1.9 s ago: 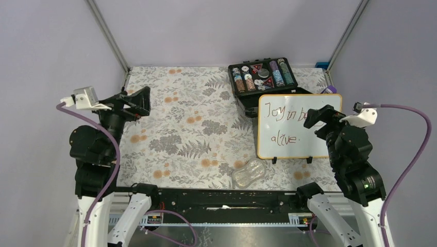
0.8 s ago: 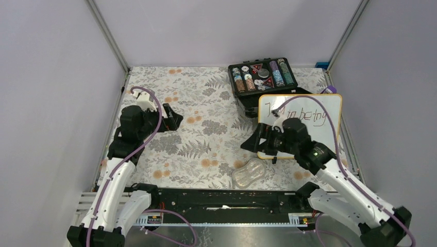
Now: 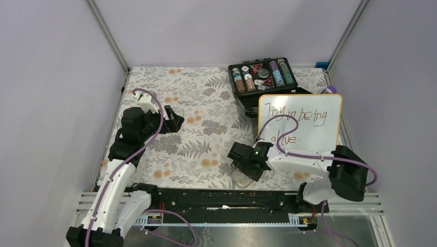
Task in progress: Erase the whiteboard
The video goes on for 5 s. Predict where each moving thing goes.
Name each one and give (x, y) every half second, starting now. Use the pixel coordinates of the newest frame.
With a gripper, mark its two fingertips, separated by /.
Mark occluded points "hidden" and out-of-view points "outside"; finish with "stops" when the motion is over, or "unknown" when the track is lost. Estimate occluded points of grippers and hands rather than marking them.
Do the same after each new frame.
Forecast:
silver mesh sponge: (249, 173) (249, 173) (248, 175) (245, 163) (250, 146) (267, 127) (295, 118) (304, 116) (321, 112) (337, 114) (341, 114)
robot's left gripper: (166, 118)/(184, 118) (168, 119)/(185, 119) (168, 119)/(186, 119) (169, 119)/(186, 120) (169, 119)/(186, 120) (172, 119)/(189, 119) (235, 121)/(248, 128) (258, 133)/(264, 138) (262, 134)/(266, 137) stops
robot's right gripper: (236, 167)/(250, 176) (233, 169)/(246, 177) (239, 174)/(243, 176) (241, 167)/(241, 167) (237, 159)/(237, 159) (260, 135)/(260, 135) (296, 119)/(296, 119) (303, 118)/(303, 118) (314, 114)/(314, 114) (337, 119)/(337, 119) (335, 118)/(335, 118)

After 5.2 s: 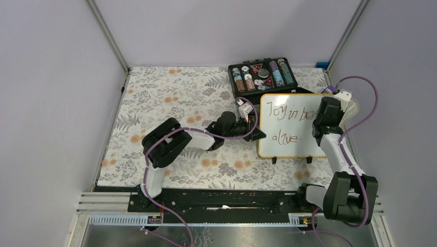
silver mesh sponge: (340, 114) (335, 110) (314, 103) (284, 106) (295, 105) (328, 107) (335, 115) (316, 104) (279, 102) (295, 105) (305, 105)
yellow-framed whiteboard: (300, 126) (301, 126) (301, 125) (300, 124) (300, 124) (301, 124) (300, 123) (297, 119) stops
robot's right gripper: (335, 118)/(335, 118) (330, 115)/(330, 115) (311, 107)/(311, 107) (277, 110)/(277, 110) (279, 110)/(279, 110) (324, 114)/(324, 114) (330, 122)/(330, 122) (304, 107)/(304, 107) (274, 106)/(274, 106) (290, 107)/(290, 107) (298, 108)/(298, 108)

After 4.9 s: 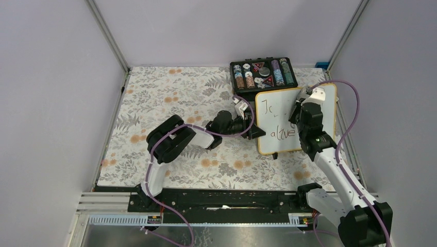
silver mesh sponge: (302, 105) (326, 106) (325, 102) (295, 93) (304, 91) (325, 93) (332, 98) (327, 104) (282, 104) (273, 112) (300, 110)
robot's right gripper: (295, 108)/(295, 108) (319, 105)/(319, 105) (322, 104)/(322, 104) (293, 97)/(293, 97) (293, 94)/(293, 94) (319, 92)/(319, 92) (327, 98)/(327, 98) (320, 104)/(320, 104) (282, 103)/(282, 103) (265, 114)/(265, 114) (292, 112)/(292, 112)

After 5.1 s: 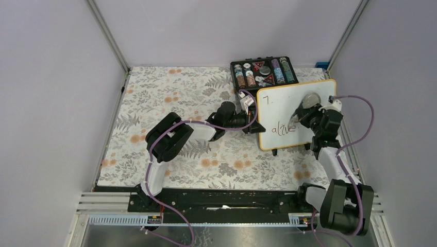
silver mesh sponge: (306, 109) (328, 115) (321, 107) (281, 97) (276, 93) (303, 98) (306, 111) (290, 118) (295, 127) (312, 133) (294, 131)
robot's right gripper: (299, 111)/(299, 111) (323, 115)/(323, 115) (312, 107)/(312, 107) (261, 99)/(261, 99) (259, 97)/(259, 97) (300, 93)/(300, 93) (312, 110)/(312, 110) (271, 120)/(271, 120) (288, 128)/(288, 128) (308, 132)/(308, 132) (291, 132)/(291, 132)

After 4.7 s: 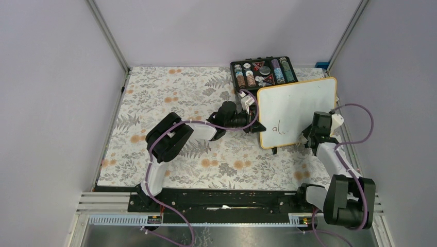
silver mesh sponge: (312, 132) (277, 130) (271, 115) (274, 120) (280, 127) (281, 114) (281, 106) (285, 124) (284, 120) (285, 109) (296, 116)
robot's right gripper: (307, 131)/(307, 131) (271, 131)/(271, 131) (264, 114)/(264, 114) (268, 120)/(268, 120) (282, 137)/(282, 137) (273, 115)/(273, 115) (274, 103)/(274, 103) (280, 130)/(280, 130) (279, 125)/(279, 125) (281, 103)/(281, 103) (295, 117)/(295, 117)

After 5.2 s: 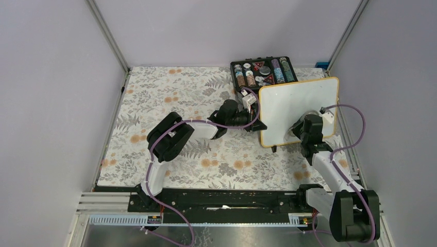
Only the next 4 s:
silver mesh sponge: (303, 124) (290, 115) (297, 100) (317, 101) (309, 132) (288, 133) (257, 142) (219, 152) (218, 154)
robot's left gripper: (266, 127)/(266, 127) (266, 127)/(266, 127) (266, 126)/(266, 127) (266, 127)/(266, 127) (263, 127)/(265, 129) (239, 135)/(249, 138) (209, 130)/(221, 136) (187, 124)/(202, 128) (155, 94)/(172, 101)
robot's right gripper: (296, 125)/(296, 125) (280, 112)/(280, 112) (302, 91)/(302, 91) (318, 100)/(318, 100) (305, 127)/(305, 127) (286, 138)/(286, 138) (256, 149)/(256, 149) (232, 153)/(249, 145) (310, 95)/(329, 94)

